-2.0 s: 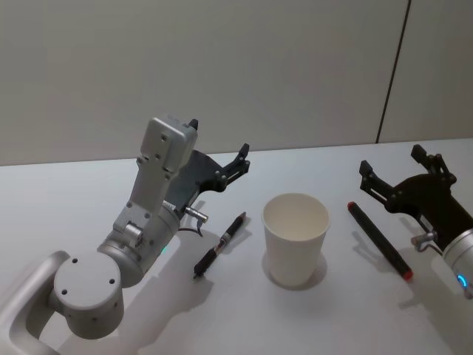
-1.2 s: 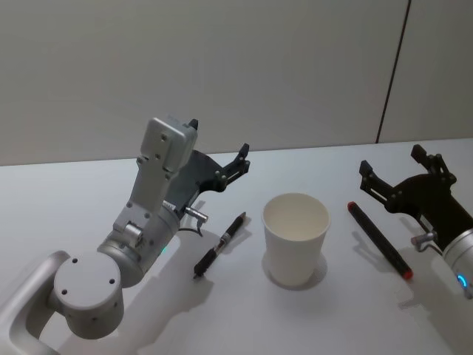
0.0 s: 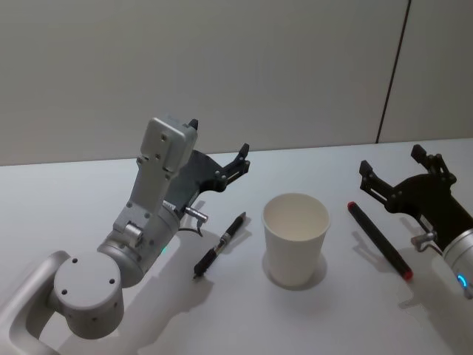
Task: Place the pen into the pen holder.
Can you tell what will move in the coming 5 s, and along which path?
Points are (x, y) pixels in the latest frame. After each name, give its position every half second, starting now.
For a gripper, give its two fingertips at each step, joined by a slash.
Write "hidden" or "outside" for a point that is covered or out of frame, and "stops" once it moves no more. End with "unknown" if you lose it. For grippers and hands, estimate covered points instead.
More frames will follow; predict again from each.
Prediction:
robot's right gripper: (364, 164)/(414, 148) (364, 164)/(414, 148) (364, 164)/(414, 148) (362, 155)/(410, 139) (355, 147)/(397, 132) (341, 167)/(382, 150) (346, 186)/(388, 167) (339, 207)/(381, 189) (335, 224)/(376, 206) (337, 226)/(368, 212) (339, 228)/(366, 216)

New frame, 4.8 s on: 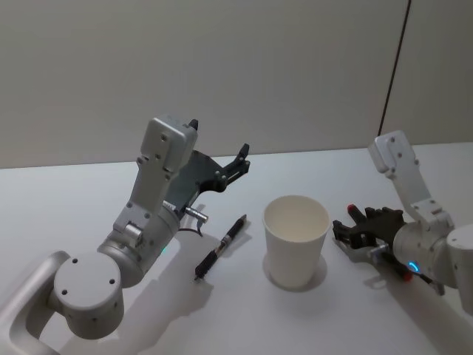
black marker with red ends: (380, 240) (381, 242) (381, 243) (380, 244) (379, 244) (377, 245) (376, 246) (375, 239) (374, 210) (369, 175) (361, 148)
robot's right gripper: (338, 227)/(367, 214) (340, 228)/(365, 217) (342, 228)/(363, 218) (345, 228)/(362, 220) (347, 227)/(360, 221) (349, 227)/(359, 223) (350, 227)/(358, 223) (349, 219)/(357, 215) (347, 181)/(356, 177) (348, 132)/(358, 129) (355, 77)/(366, 73)

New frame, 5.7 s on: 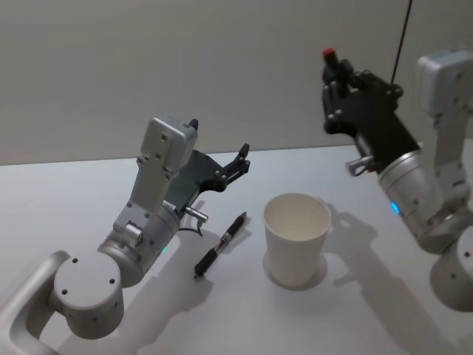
black marker with red ends: (350, 111) (310, 135) (281, 154) (275, 167) (280, 199) (285, 230) (280, 226) (279, 221) stops
robot's left gripper: (196, 125)/(243, 149) (196, 125)/(243, 149) (196, 125)/(243, 149) (196, 125)/(243, 149) (196, 125)/(243, 149) (196, 125)/(243, 149) (196, 125)/(243, 149) (196, 125)/(243, 149) (196, 125)/(243, 149) (196, 125)/(243, 149) (175, 134)/(223, 156)
robot's right gripper: (327, 69)/(339, 65) (276, 96)/(287, 91) (254, 116)/(265, 110) (248, 123)/(258, 118) (241, 127)/(264, 115) (230, 134)/(276, 109) (278, 109)/(334, 82) (368, 125)/(426, 104) (446, 172)/outside outside outside

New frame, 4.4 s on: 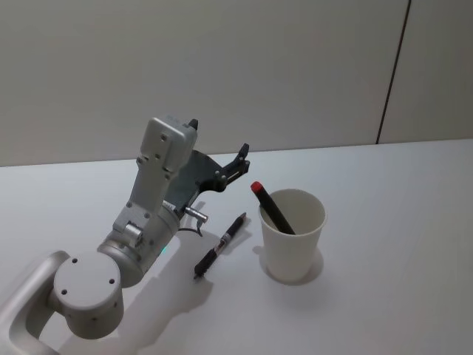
robot's left gripper: (196, 125)/(243, 149) (182, 129)/(230, 153) (155, 160)/(202, 181) (162, 191)/(207, 215) (180, 212)/(222, 238) (184, 224)/(225, 250) (187, 232)/(228, 257) (190, 238)/(231, 262) (192, 240)/(233, 264) stops

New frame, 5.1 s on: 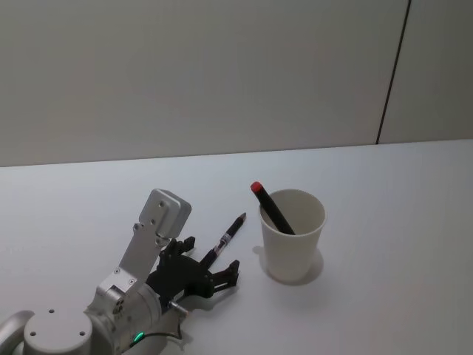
black and clear ballpoint pen: (220, 245) (220, 245) (223, 246) (226, 247) (226, 247) (224, 243) (205, 206) (186, 156) (180, 88) (174, 20) (179, 0)
robot's left gripper: (193, 243)/(235, 267) (194, 248)/(235, 272) (200, 252)/(230, 270) (208, 258)/(220, 265) (209, 260)/(217, 264) (208, 258)/(216, 263) (194, 228)/(203, 233) (167, 177)/(176, 181) (148, 105)/(158, 108) (155, 39)/(166, 43) (165, 17)/(176, 22)
robot's right gripper: outside outside outside outside outside outside outside outside outside (456, 161)/outside (418, 120)/(465, 111)

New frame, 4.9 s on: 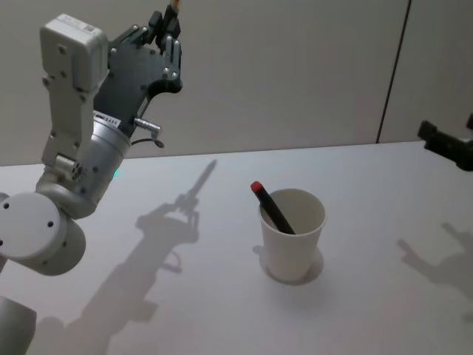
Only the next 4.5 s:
black and clear ballpoint pen: (177, 0) (184, 0) (189, 0) (198, 0) (220, 5) (220, 7) (213, 8) (208, 10) (208, 12) (211, 14)
robot's left gripper: (162, 20)/(173, 25) (171, 12)/(182, 17) (176, 11)/(187, 16) (183, 14)/(195, 18) (201, 33)/(211, 38) (201, 34)/(211, 39) (193, 35)/(204, 40) (189, 38)/(200, 43) (188, 41)/(199, 47) (191, 44)/(202, 49)
robot's right gripper: (423, 126)/(471, 117) (407, 107)/(453, 99) (399, 99)/(445, 92) (362, 62)/(404, 61) (325, 32)/(366, 38) (287, 30)/(326, 43) (251, 15)/(287, 36) outside/(274, 15) outside/(254, 6) outside/(236, 4)

